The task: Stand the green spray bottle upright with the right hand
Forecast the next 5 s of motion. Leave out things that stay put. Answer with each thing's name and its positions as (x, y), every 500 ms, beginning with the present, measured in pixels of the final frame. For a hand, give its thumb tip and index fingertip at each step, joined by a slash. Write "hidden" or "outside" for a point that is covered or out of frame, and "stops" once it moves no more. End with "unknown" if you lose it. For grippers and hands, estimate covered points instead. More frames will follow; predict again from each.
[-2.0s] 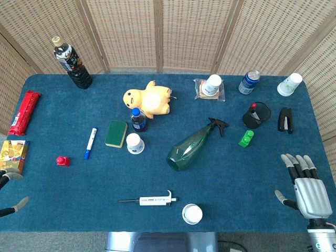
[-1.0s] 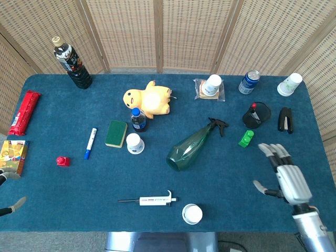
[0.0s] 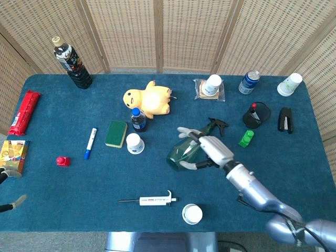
green spray bottle: (193, 146) (193, 146) (193, 146) (195, 149) (205, 153) (212, 157) stops
left robot hand: (26, 196)/(22, 175) (23, 196)/(18, 177) (24, 197)/(18, 177) (26, 197)/(21, 177) (32, 195)/(28, 175) (36, 194)/(32, 174) (33, 195)/(29, 175) stops
right robot hand: (180, 162)/(179, 136) (153, 156)/(154, 132) (159, 160)/(156, 131) (167, 173)/(161, 144) (181, 185)/(174, 154) (192, 184)/(187, 153) (185, 153)/(186, 128) (200, 143)/(205, 123) (204, 145)/(210, 127) (206, 139)/(212, 123) (210, 144)/(215, 127)

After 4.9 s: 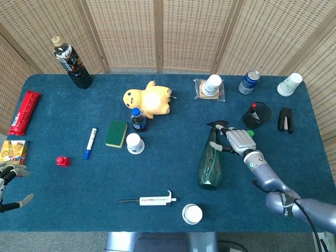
green spray bottle: (212, 157) (211, 157) (204, 159) (201, 160) (202, 160) (202, 160) (204, 159) (205, 158) (208, 157) (213, 153) (207, 151)
left robot hand: (33, 195)/(29, 174) (33, 196)/(28, 175) (26, 199)/(21, 178) (26, 199)/(21, 179) (32, 197)/(28, 177) (34, 196)/(30, 177) (32, 196)/(28, 180) (32, 195)/(28, 180) stops
right robot hand: (211, 143)/(216, 126) (206, 148)/(212, 130) (186, 151)/(191, 132) (180, 148)/(186, 128) (195, 146)/(199, 121) (194, 155)/(193, 126) (189, 157)/(189, 132) (184, 157)/(186, 134) (187, 153)/(190, 132) (190, 151)/(192, 135) (187, 150)/(191, 130)

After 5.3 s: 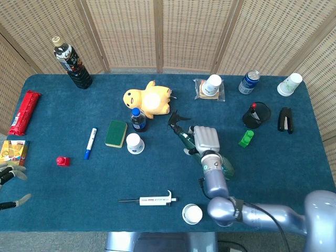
green spray bottle: (204, 150) (197, 141) (195, 133) (203, 124) (212, 119) (219, 123) (224, 128) (226, 129) (229, 130) stops
left robot hand: (30, 195)/(27, 178) (32, 195)/(28, 178) (32, 196)/(28, 180) (35, 197)/(31, 180) (37, 196)/(33, 179) (39, 196)/(35, 179) (41, 197)/(38, 179) (42, 197)/(39, 179) stops
right robot hand: (185, 150)/(191, 128) (180, 139)/(190, 117) (184, 129)/(197, 109) (194, 122)/(209, 105) (203, 118)/(219, 102) (210, 122)/(224, 106) (214, 128)/(225, 110) (215, 131)/(222, 115) (216, 131)/(221, 117) (216, 132)/(221, 117) (220, 130)/(220, 115)

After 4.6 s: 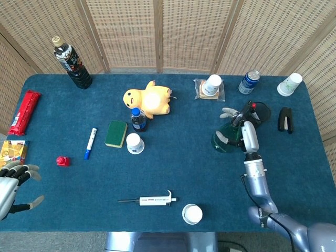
left robot hand: (44, 196)/(40, 180) (44, 196)/(41, 179) (44, 196)/(41, 179) (44, 196)/(42, 179) (45, 196)/(42, 178) (46, 195)/(43, 178) (47, 195)/(44, 178) (48, 196)/(46, 178) (50, 196)/(47, 178) (48, 197)/(45, 180) (43, 200)/(39, 182)
right robot hand: (216, 132)/(220, 117) (221, 129)/(220, 115) (226, 127)/(220, 112) (229, 126)/(222, 110) (229, 129)/(224, 108) (230, 129)/(226, 107) (235, 130)/(232, 106) (245, 133)/(242, 109) (256, 136)/(254, 111) (273, 141)/(268, 116) (291, 148)/(285, 125)

